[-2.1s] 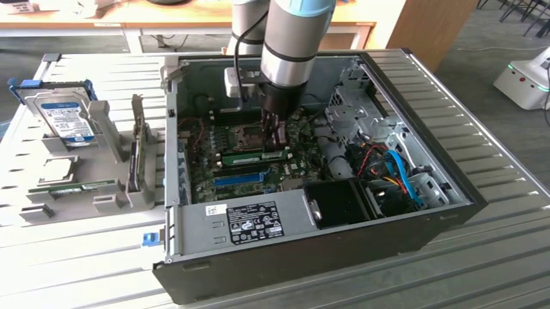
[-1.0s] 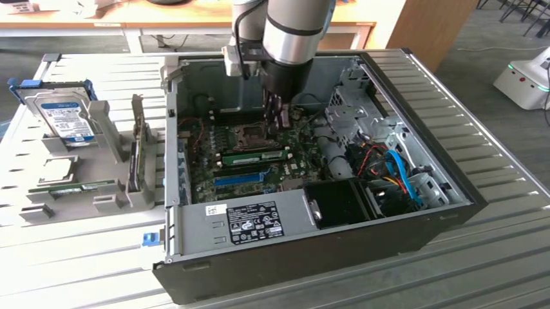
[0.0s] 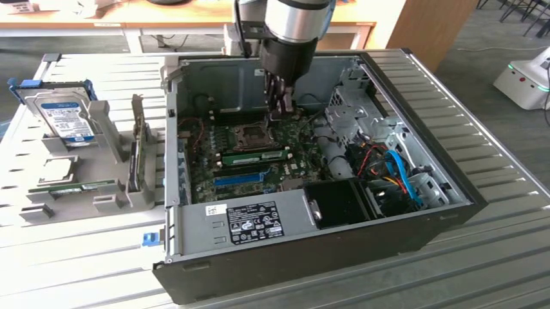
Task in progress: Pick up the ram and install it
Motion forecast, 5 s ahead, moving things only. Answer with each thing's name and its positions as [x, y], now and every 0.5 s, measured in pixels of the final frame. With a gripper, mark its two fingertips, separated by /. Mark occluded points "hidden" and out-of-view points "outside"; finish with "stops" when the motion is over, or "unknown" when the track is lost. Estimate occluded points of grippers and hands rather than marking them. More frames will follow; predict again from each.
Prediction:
black robot gripper: [269, 124]/[268, 118] [269, 119]/[268, 113] [270, 115]/[269, 109] [270, 112]/[269, 106] [270, 112]/[269, 107] [270, 112]/[269, 107] [270, 111]/[269, 108] [270, 111]/[270, 109] [270, 111]/[270, 109] [272, 111]/[272, 109] [277, 111]/[277, 109]

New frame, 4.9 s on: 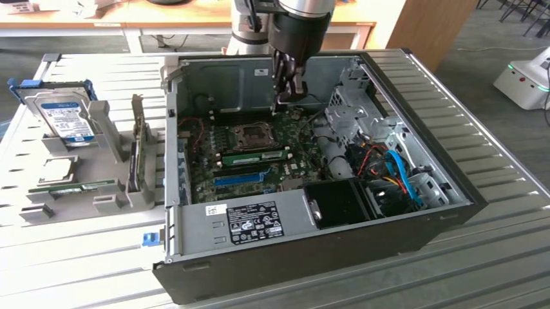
black robot gripper: [276, 111]/[276, 109] [281, 110]/[281, 108] [285, 110]/[285, 108] [286, 110]/[286, 108] [286, 110]/[286, 108] [286, 110]/[286, 108] [286, 110]/[286, 108] [286, 110]/[286, 109] [286, 113]/[286, 111] [285, 115]/[285, 114] [285, 118]/[285, 116]

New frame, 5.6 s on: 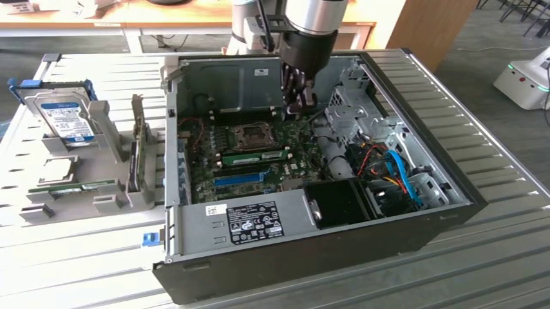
black robot gripper: [284, 121]/[284, 119] [284, 124]/[284, 122] [284, 126]/[284, 125] [283, 129]/[283, 127] [283, 132]/[283, 130] [282, 134]/[282, 132] [281, 136]/[281, 135] stops

